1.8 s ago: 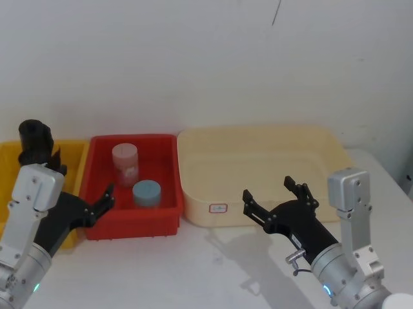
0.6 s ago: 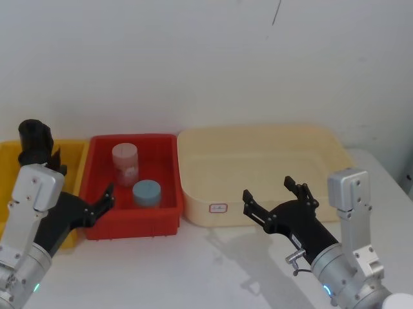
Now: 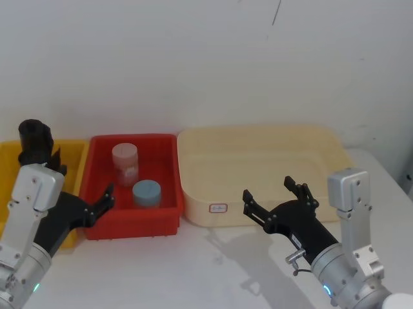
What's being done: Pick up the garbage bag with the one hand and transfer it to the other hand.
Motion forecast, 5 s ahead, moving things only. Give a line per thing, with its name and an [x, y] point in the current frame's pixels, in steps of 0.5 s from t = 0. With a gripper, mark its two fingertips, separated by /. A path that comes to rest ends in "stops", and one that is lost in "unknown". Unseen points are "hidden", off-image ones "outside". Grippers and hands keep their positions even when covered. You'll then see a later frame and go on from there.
black garbage bag roll: [45, 185] [45, 185] [45, 185] [45, 185] [46, 185] [48, 185] [50, 184] [50, 167] [49, 139] [64, 128] [93, 129]
robot's left gripper: [70, 165]/[115, 184] [48, 175]/[93, 192] [12, 183]/[60, 195] [4, 179]/[51, 186] [21, 167]/[66, 176] [32, 159]/[73, 169] [44, 158]/[66, 164] [47, 153]/[68, 159] [46, 111]/[68, 120] [62, 90]/[82, 101] [95, 98]/[113, 107]
robot's right gripper: [245, 190]/[285, 176] [245, 190]/[285, 176] [245, 190]/[285, 176] [245, 190]/[285, 176] [245, 190]/[285, 176] [245, 190]/[285, 176] [245, 190]/[285, 176] [245, 190]/[285, 176] [245, 190]/[285, 176] [244, 188]/[284, 173] [223, 176]/[261, 155]

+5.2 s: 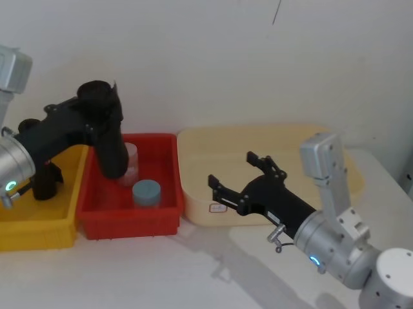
black garbage bag roll: [106, 129] [128, 129] [151, 136] [166, 140] [170, 140] [167, 138] [169, 138] [174, 138] [178, 140] stops
robot's left gripper: [105, 95]/[123, 104] [130, 95]/[147, 104] [155, 102]/[171, 113] [171, 107]/[187, 118] [176, 109]/[191, 121] [171, 107]/[186, 118] [175, 105]/[189, 116] [179, 104]/[193, 114] [184, 107]/[198, 117] [185, 109]/[199, 119] [186, 109]/[200, 119]
robot's right gripper: [209, 175]/[246, 152] [184, 184]/[219, 158] [176, 180]/[209, 154] [175, 169]/[209, 146] [168, 170]/[201, 147] [168, 174]/[199, 150] [163, 171]/[193, 148] [154, 169]/[185, 146] [156, 160]/[187, 140] [163, 152]/[182, 140] [164, 151]/[182, 140]

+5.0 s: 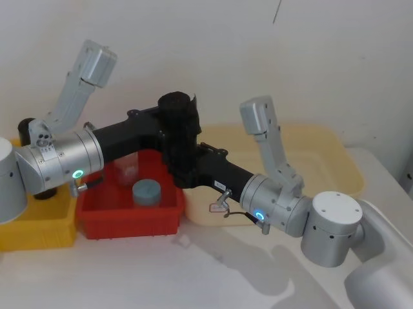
black garbage bag roll: [181, 140] [200, 135] [219, 130] [231, 132] [214, 163] [211, 170] stops
robot's left gripper: [186, 109]/[200, 119] [179, 106]/[205, 125] [145, 99]/[177, 117] [99, 106]/[134, 119] [82, 109]/[118, 121] [76, 111]/[113, 122] stops
robot's right gripper: [164, 151]/[182, 140] [173, 142]/[192, 132] [200, 133]/[219, 125] [220, 137]/[241, 128] [222, 141]/[255, 127] [221, 144]/[253, 129] [197, 160]/[227, 141] [174, 170]/[202, 147] [160, 178]/[186, 151] [146, 190]/[171, 161] [137, 195]/[161, 167]

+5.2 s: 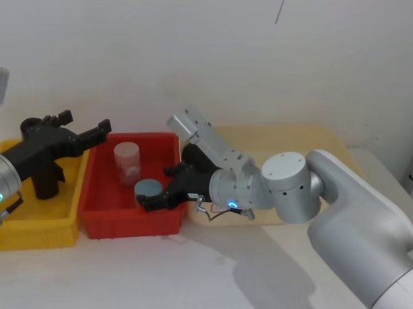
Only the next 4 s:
jar with blue lid: [148, 200] [148, 200] [148, 200] [149, 191] [152, 167] [178, 163] [201, 185] stops
robot's right gripper: [135, 197]/[160, 169] [131, 201]/[155, 174] [130, 201]/[151, 178] [131, 194]/[148, 177] [137, 157]/[155, 142] [179, 122]/[199, 111] [201, 120]/[231, 105] [195, 128]/[229, 110] [180, 147]/[216, 127]

